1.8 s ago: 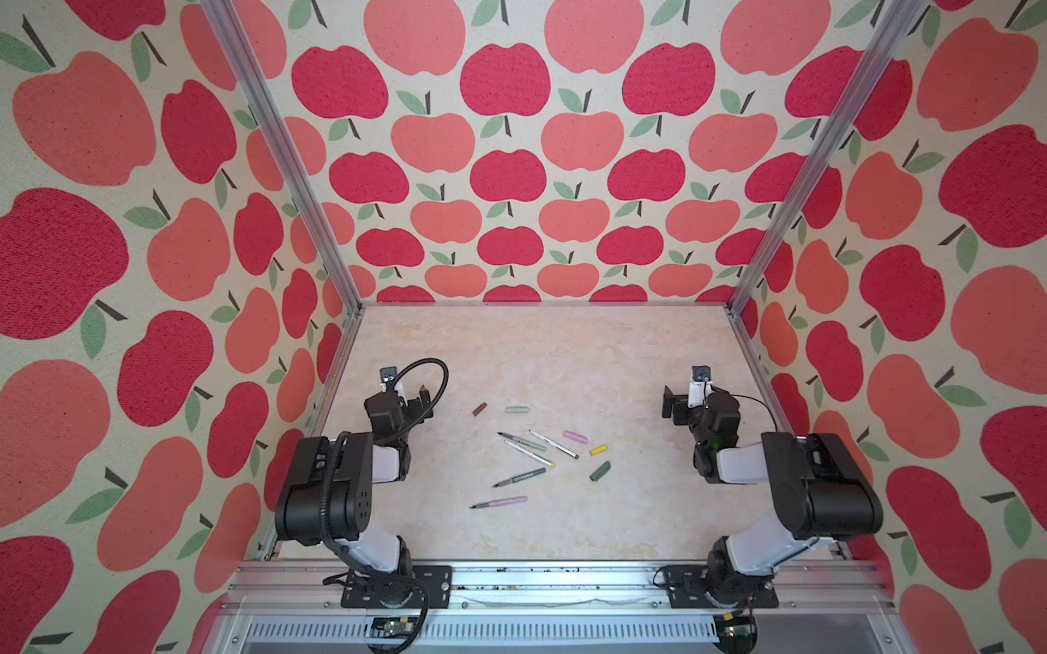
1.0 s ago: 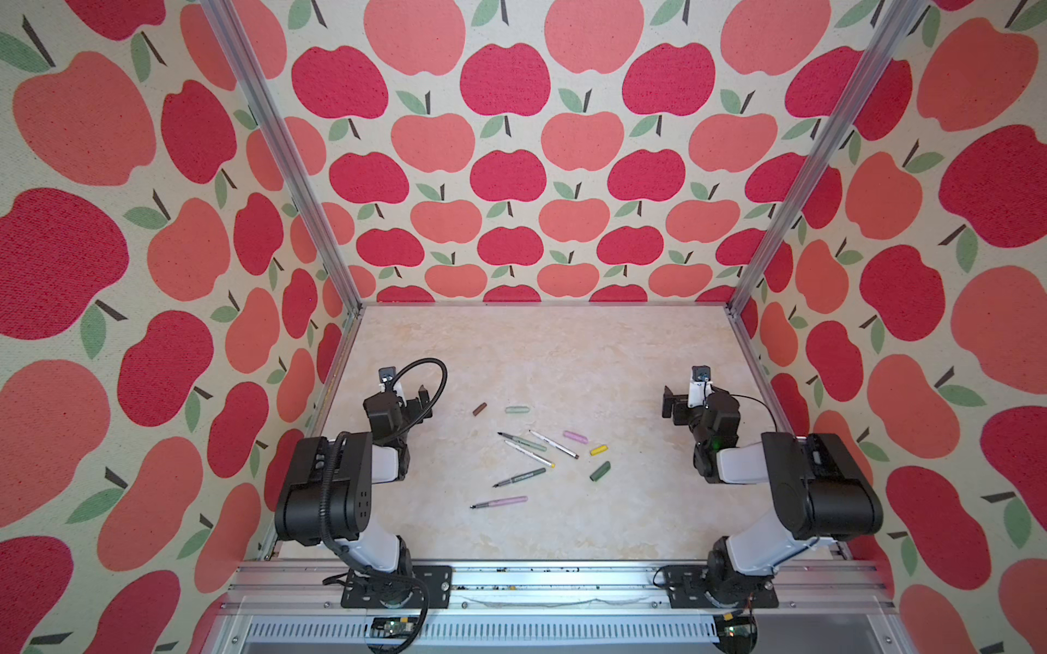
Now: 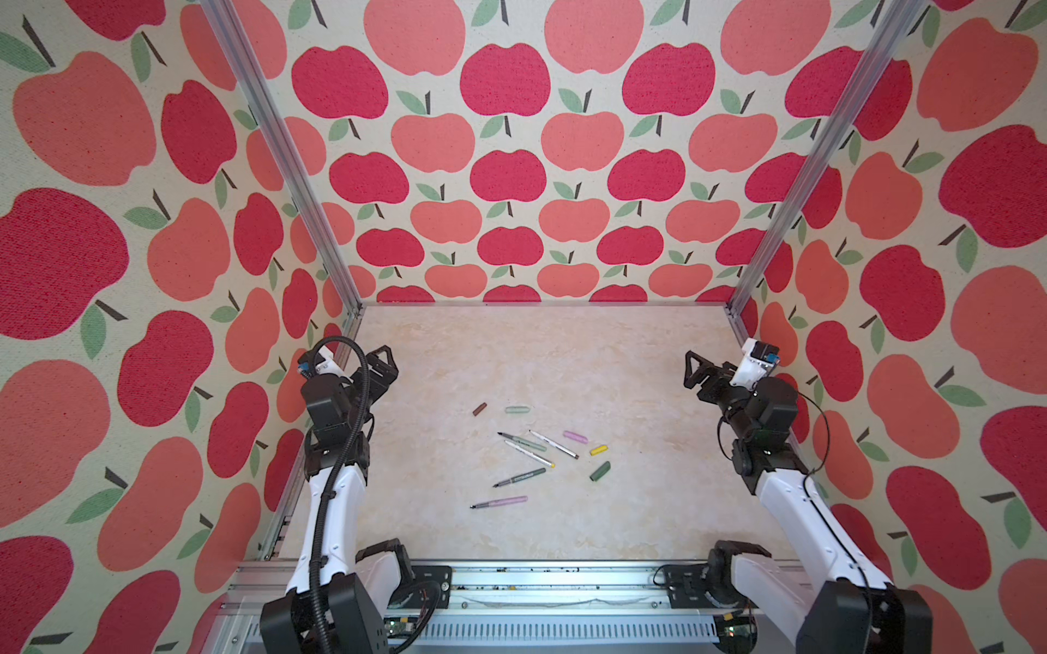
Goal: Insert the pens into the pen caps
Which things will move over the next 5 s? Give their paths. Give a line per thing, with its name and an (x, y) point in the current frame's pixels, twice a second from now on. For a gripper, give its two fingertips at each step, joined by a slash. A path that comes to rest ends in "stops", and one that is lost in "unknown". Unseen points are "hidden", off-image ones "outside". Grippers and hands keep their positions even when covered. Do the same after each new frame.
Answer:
white pen: (553, 443) (553, 443) (553, 443) (553, 443) (553, 443) (553, 443) (554, 441) (555, 431) (552, 413) (549, 395) (537, 386)
robot's left gripper: (362, 374)/(388, 348) (417, 368)/(448, 357) (472, 390)/(507, 411) (469, 401)/(507, 419) (447, 397)/(489, 409) (444, 398)/(486, 407) (445, 398)/(487, 407) (445, 398)/(486, 408) (446, 399)/(487, 409) (472, 396)/(508, 411) (511, 403)/(528, 414)
robot's right gripper: (689, 353)/(723, 364) (645, 375)/(678, 383) (576, 418)/(608, 409) (539, 432)/(558, 419) (543, 438)/(556, 429) (549, 448)/(559, 440) (552, 446)/(558, 440) (548, 438)/(551, 435) (548, 436)/(550, 434) (548, 386)/(551, 385) (533, 380)/(534, 379)

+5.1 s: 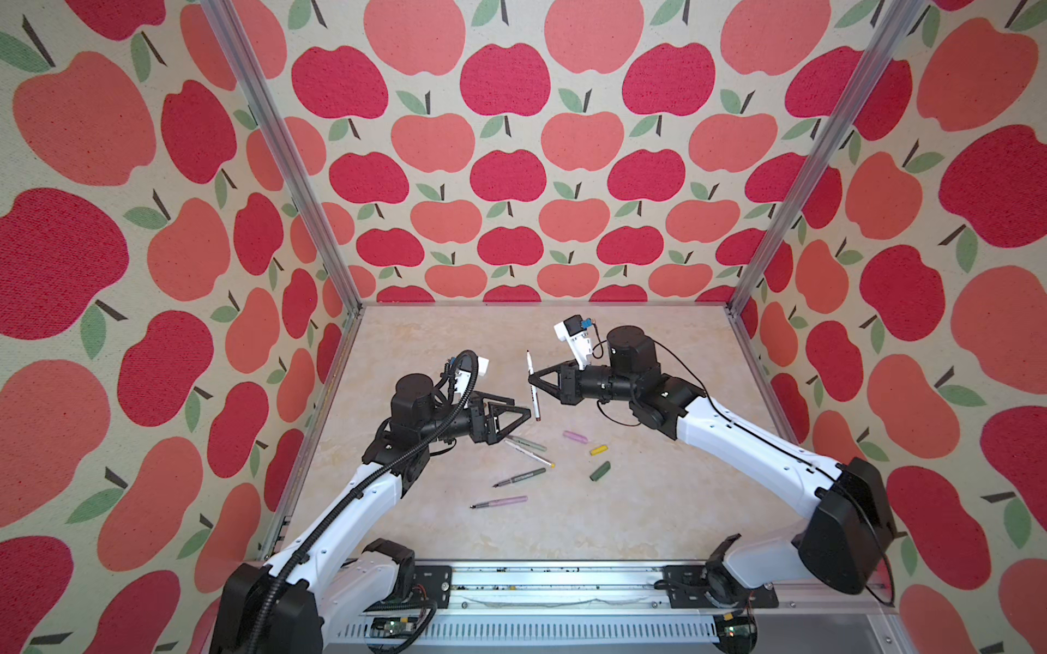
white pen: (533, 386) (515, 383) (510, 387) (509, 387) (468, 398) (448, 432) (452, 463) (456, 471) (457, 471) (460, 469) (469, 466)
robot's left gripper: (514, 403)/(529, 413) (520, 405)/(529, 411) (519, 403)/(523, 405) (520, 403)/(521, 404) (472, 398)/(475, 399) (460, 451)/(463, 449) (463, 480)/(466, 477) (467, 487)/(470, 484) (468, 484)/(471, 482) stops
robot's right gripper: (530, 379)/(532, 378) (513, 378)/(515, 377) (508, 382)/(510, 381) (509, 381)/(510, 381) (515, 375)/(524, 371) (488, 395)/(506, 393) (474, 412)/(491, 410) (470, 411)/(483, 408) (480, 408)/(489, 406) (483, 406)/(487, 405) (498, 409)/(501, 408)

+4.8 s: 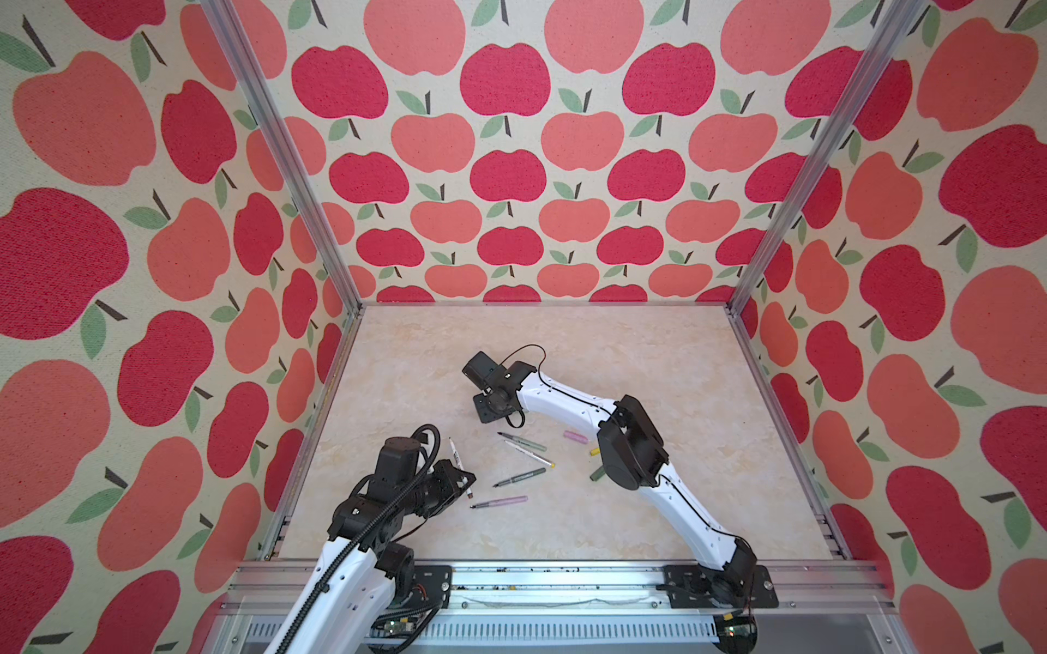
white pen: (461, 468) (480, 463) (497, 459) stops
brown pen cap: hidden hidden hidden hidden (545, 433) (531, 436) (517, 432) (519, 432) (528, 428) (538, 428) (546, 428)
robot's left gripper: (471, 481)/(474, 478) (483, 479)/(487, 477) (504, 476)/(508, 475) stops
robot's right gripper: (489, 410)/(493, 409) (517, 401)/(521, 400) (551, 434)/(554, 433) (553, 433)/(559, 431) (552, 433)/(564, 430) (528, 435)/(546, 433) (514, 435)/(532, 436) (518, 437)/(536, 439) (527, 433)/(546, 436) (536, 435)/(557, 438) (547, 429)/(568, 431)

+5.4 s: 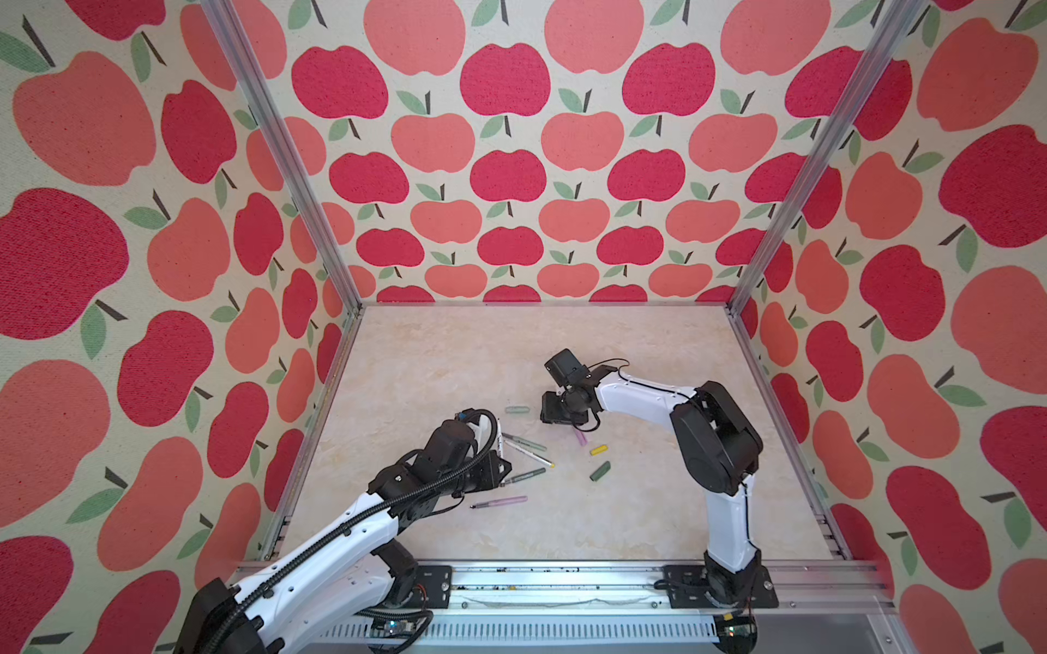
white pen: (501, 453) (501, 455) (502, 455) (506, 455) (520, 454) (542, 451) (549, 446) stops
robot's left gripper: (506, 468)/(510, 467) (505, 470)/(510, 470) (506, 473)/(510, 472) (509, 471)/(513, 470) (525, 471)/(529, 471) (547, 466)/(550, 466) (555, 460)/(558, 460) stops
robot's right gripper: (542, 417)/(560, 419) (547, 413)/(558, 413) (553, 412)/(557, 412) (554, 413)/(558, 412) (566, 416)/(570, 416) (570, 389)/(574, 389) (559, 383)/(562, 384) (554, 385)/(557, 386) (551, 390)/(554, 391) stops

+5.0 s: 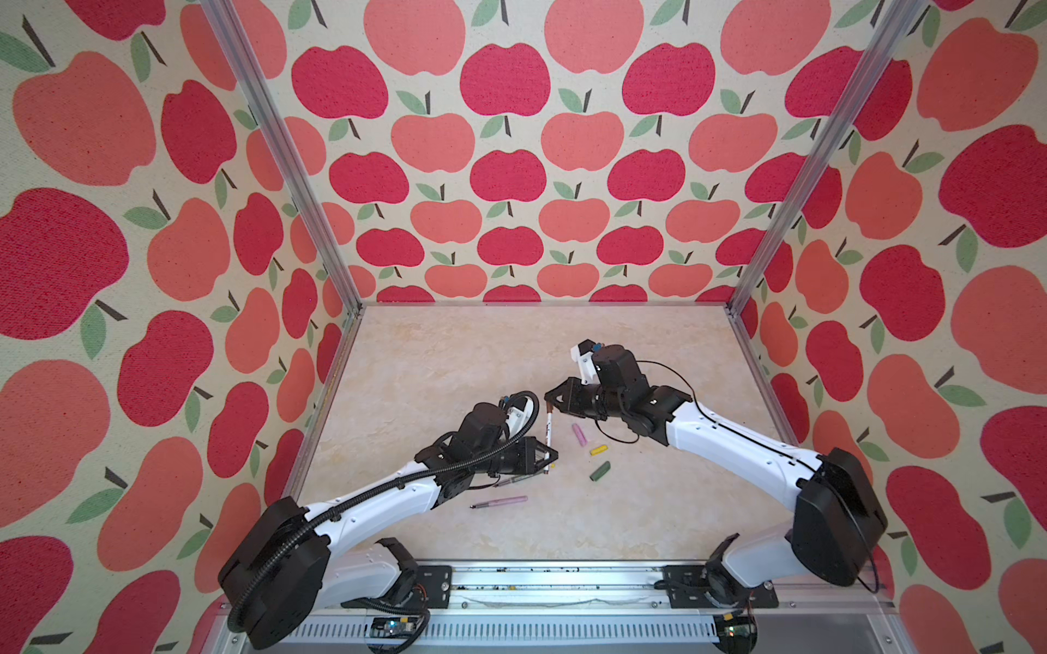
white pen: (548, 441) (545, 443) (543, 439) (535, 430) (528, 423) (525, 413) (523, 403) (518, 379) (502, 310) (503, 331) (527, 383)
brown pen cap: (550, 404) (546, 407) (545, 405) (539, 398) (533, 391) (530, 382) (528, 370) (521, 347) (497, 279) (500, 299) (530, 352)
robot's left gripper: (554, 456)/(557, 456) (551, 455)/(554, 455) (548, 450)/(552, 451) (536, 440)/(540, 441) (529, 428)/(533, 429) (528, 421)/(531, 422) (528, 408)/(531, 409) (525, 403)/(529, 403) (510, 311)/(514, 313) (514, 341)/(517, 343) (535, 400)/(538, 402)
robot's right gripper: (546, 396)/(549, 397) (543, 400)/(546, 401) (543, 399)/(546, 400) (537, 391)/(540, 392) (531, 384)/(534, 384) (527, 378)/(530, 379) (527, 368)/(530, 368) (524, 366)/(526, 366) (525, 469)/(525, 469) (549, 423)/(553, 422) (553, 392)/(561, 387)

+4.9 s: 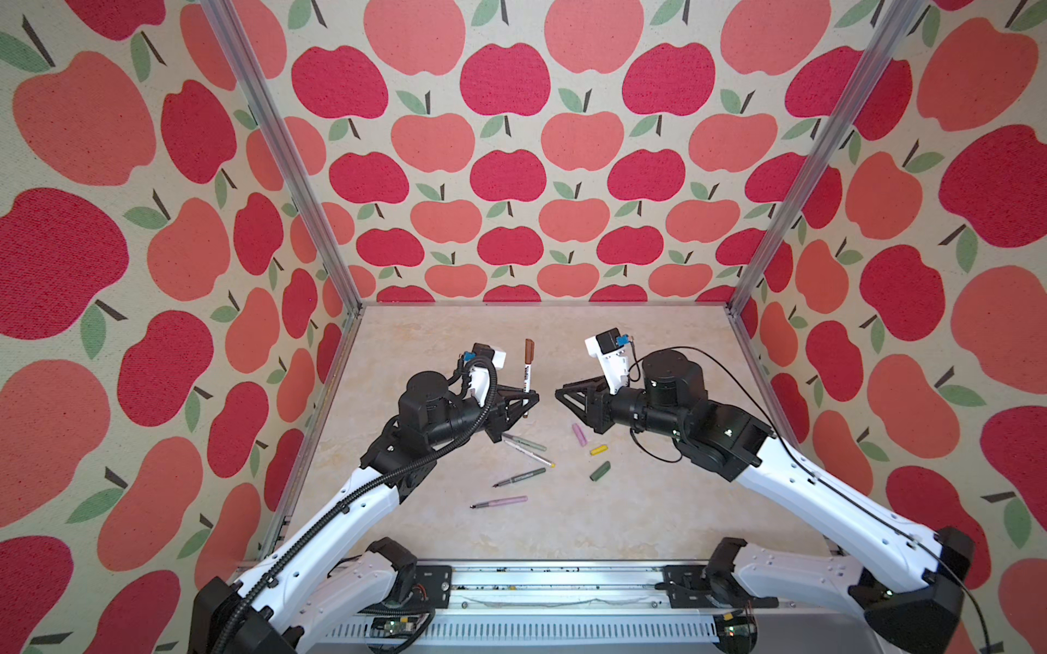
white pen: (527, 381) (530, 392) (533, 392) (533, 389) (600, 379) (626, 414) (646, 443) stops
brown pen cap: (528, 350) (535, 361) (537, 361) (535, 358) (607, 348) hidden hidden hidden hidden hidden hidden
robot's left gripper: (534, 394)/(537, 397) (538, 405)/(541, 408) (541, 406)/(544, 409) (542, 402)/(546, 404) (523, 407)/(538, 419) stops
robot's right gripper: (557, 393)/(564, 389) (536, 388)/(545, 382) (529, 383)/(532, 381) (530, 378)/(532, 377) (600, 366)/(603, 366) (639, 413)/(642, 413) (643, 433)/(647, 432) stops

